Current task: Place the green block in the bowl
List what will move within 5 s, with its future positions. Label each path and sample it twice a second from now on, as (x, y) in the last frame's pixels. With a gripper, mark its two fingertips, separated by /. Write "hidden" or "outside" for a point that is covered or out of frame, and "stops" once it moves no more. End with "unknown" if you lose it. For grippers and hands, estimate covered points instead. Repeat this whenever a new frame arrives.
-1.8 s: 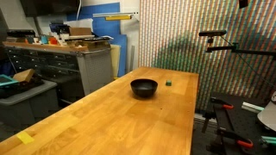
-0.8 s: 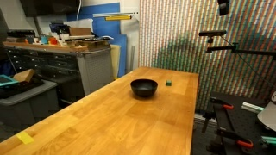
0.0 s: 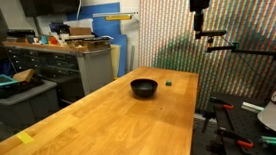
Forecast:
gripper: (199, 34)/(198, 39) (187, 48)/(186, 53) (179, 58)/(177, 64) (172, 64)/(170, 70) (172, 65)/(169, 70) (172, 65)/(170, 70) (170, 70)/(169, 76) (170, 75)/(169, 81) (169, 77)/(167, 83) (169, 78)/(167, 84) (171, 80)/(169, 85)

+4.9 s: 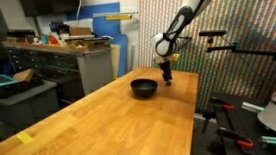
green block: (169, 83) (169, 82) (169, 81) (170, 73) (166, 68) (157, 70) (151, 75) (149, 80) (147, 85) (147, 88) (148, 90)
gripper: (171, 79)/(169, 85) (171, 81)/(170, 84) (171, 81)/(170, 83) (175, 71)/(173, 73) (170, 66)/(168, 69) (160, 69)/(158, 72) (152, 73)/(150, 77) (149, 78)/(147, 82) (150, 82)/(147, 86) (152, 79)/(148, 86) (164, 67)/(159, 72)

